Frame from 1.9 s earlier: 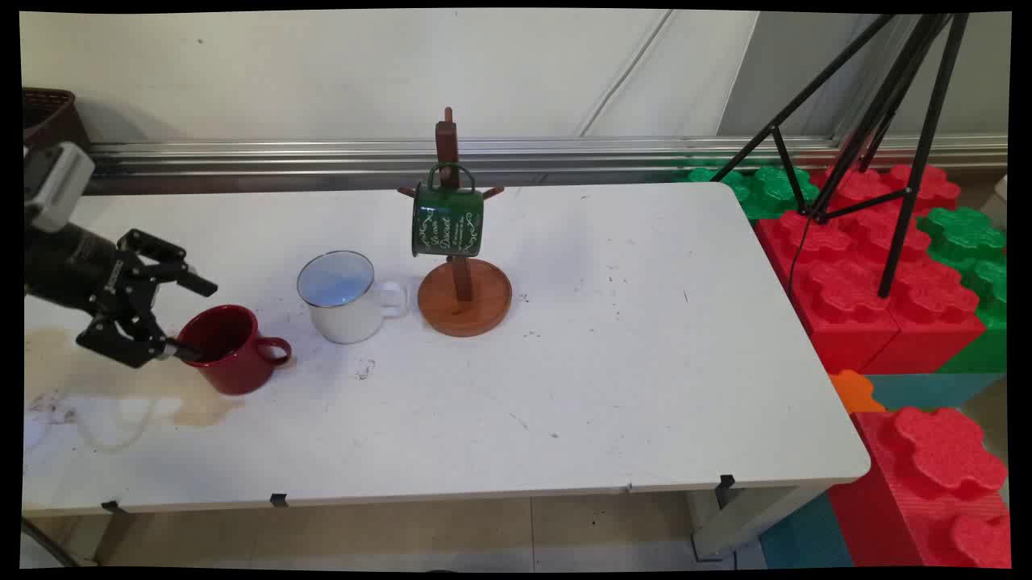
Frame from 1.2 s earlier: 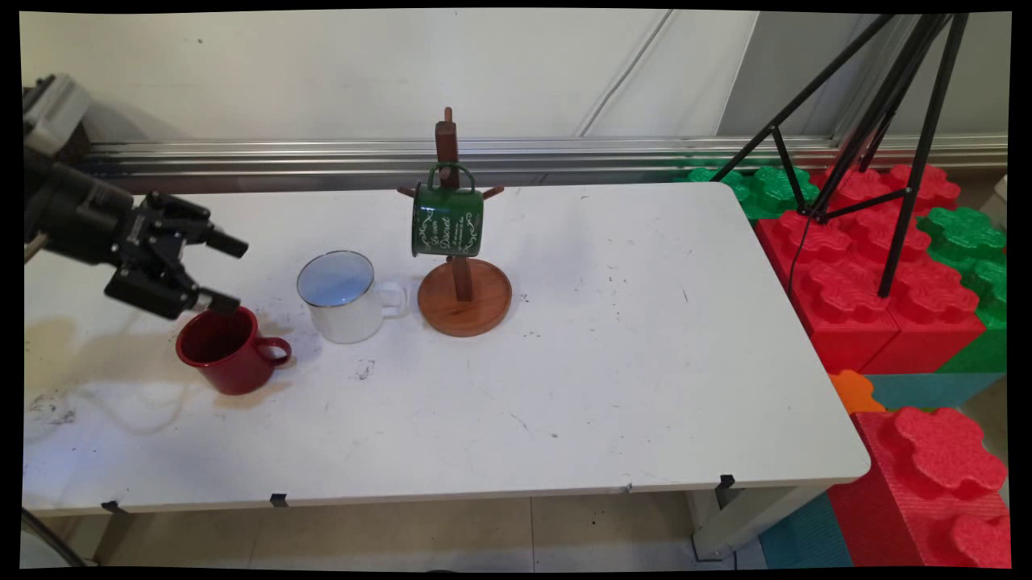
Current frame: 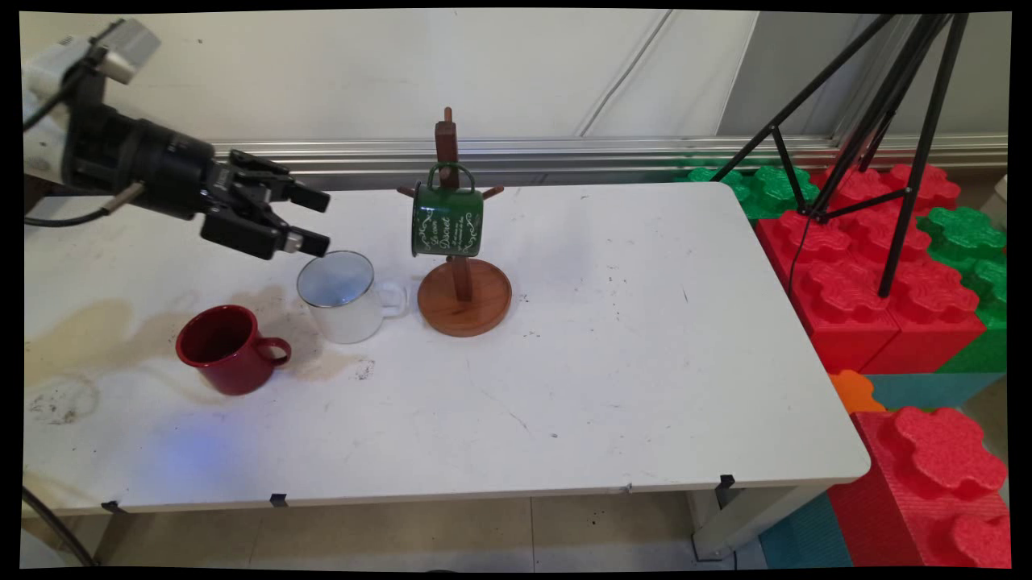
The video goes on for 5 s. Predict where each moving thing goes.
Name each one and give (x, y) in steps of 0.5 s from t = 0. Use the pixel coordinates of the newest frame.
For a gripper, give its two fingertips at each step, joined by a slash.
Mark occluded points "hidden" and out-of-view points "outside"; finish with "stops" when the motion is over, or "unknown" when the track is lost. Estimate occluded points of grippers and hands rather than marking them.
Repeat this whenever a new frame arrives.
black robot gripper: (326, 246)/(327, 203) (370, 251)/(367, 211) (404, 249)/(398, 214) (430, 247)/(423, 216) (442, 244)/(434, 219) (448, 241)/(442, 225) (450, 239)/(445, 227) (447, 240)/(442, 229) (445, 241)/(440, 230) (446, 241)/(441, 229) (429, 254)/(426, 242)

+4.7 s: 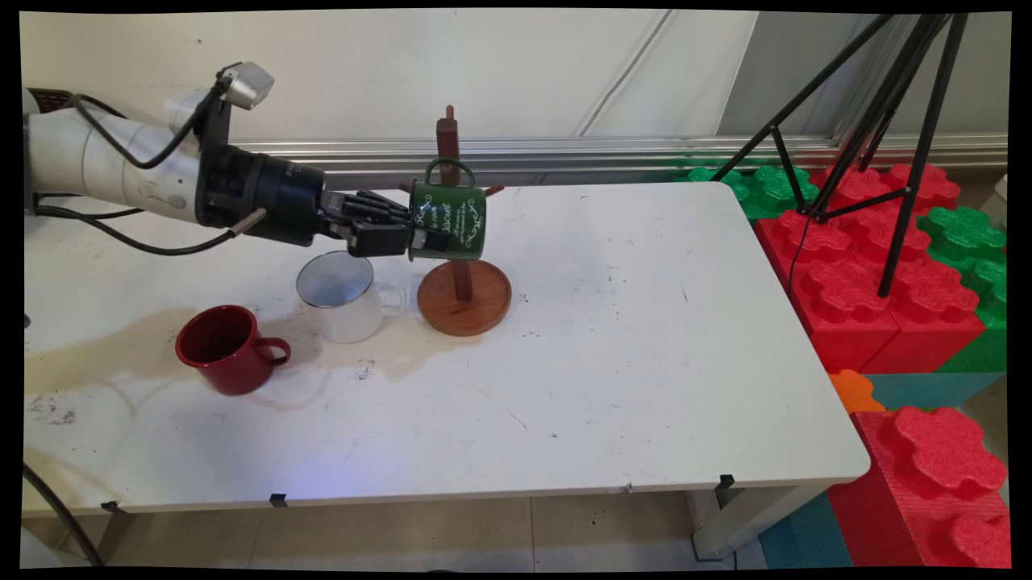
green patterned mug: (447, 217) (423, 236) (399, 255) (374, 273) (319, 272) (268, 260) (234, 246) (222, 239) (221, 244) (226, 254) (234, 263)
black robot gripper: (447, 240)/(442, 229) (420, 261)/(418, 249) (394, 283)/(393, 268) (365, 304)/(367, 287) (307, 304)/(310, 289) (255, 292)/(260, 278) (219, 276)/(226, 262) (208, 268)/(214, 255) (208, 270)/(213, 257) (212, 280)/(217, 267) (219, 288)/(223, 275)

